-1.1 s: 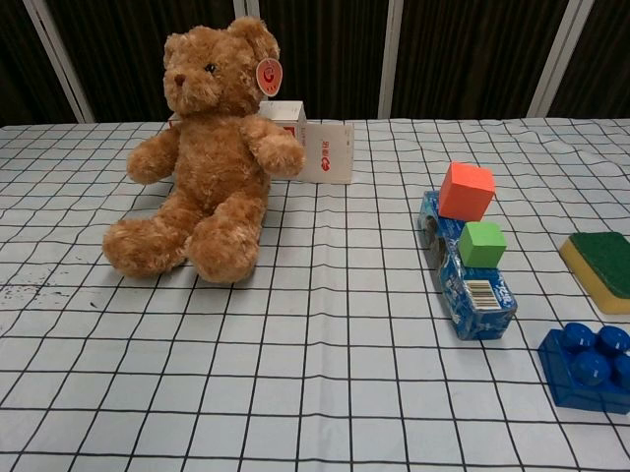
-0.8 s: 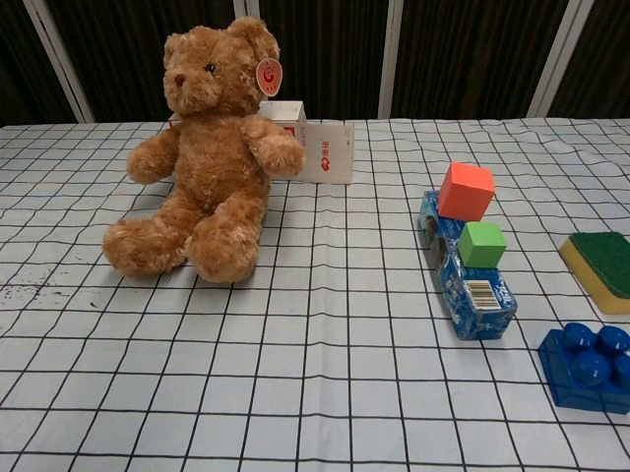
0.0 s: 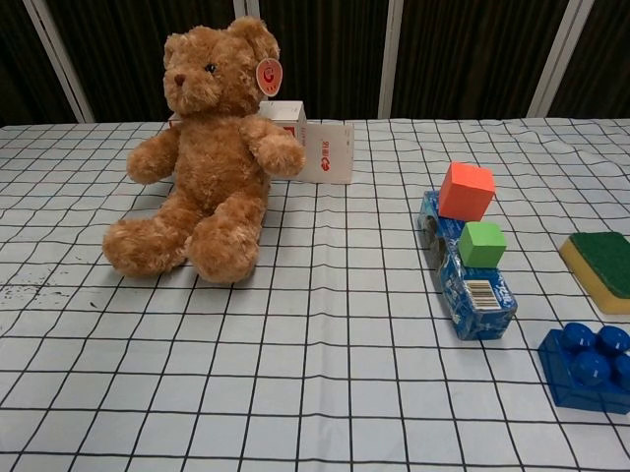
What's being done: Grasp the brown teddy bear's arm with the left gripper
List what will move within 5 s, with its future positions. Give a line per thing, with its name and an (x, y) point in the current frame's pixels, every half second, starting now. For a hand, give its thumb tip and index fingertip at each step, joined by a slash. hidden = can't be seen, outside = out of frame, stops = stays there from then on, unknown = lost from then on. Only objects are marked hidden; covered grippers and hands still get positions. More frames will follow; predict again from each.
five-fingered robot hand: outside outside (26, 126)/(30, 128) (115, 161)/(115, 150) (147, 162)/(141, 148) (156, 162)/(144, 147) (149, 147)/(140, 134) (148, 123)/(137, 110) (133, 149)/(126, 137) (133, 150)/(127, 138) (129, 138)/(125, 125)

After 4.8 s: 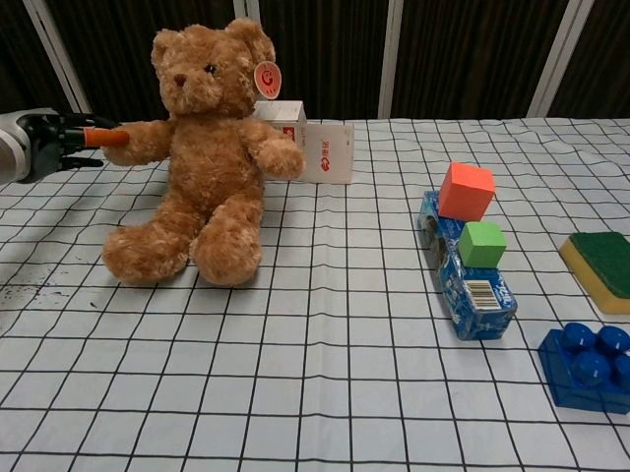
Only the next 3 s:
brown teddy bear: (206, 158) (207, 159) (199, 159) (193, 159) stops
five-fingered robot hand: (129, 139)/(124, 126) (130, 136)/(125, 125) (121, 135)/(117, 124) (123, 154)/(121, 143) (121, 148)/(121, 136) (78, 136)/(85, 89) (47, 129)/(59, 56)

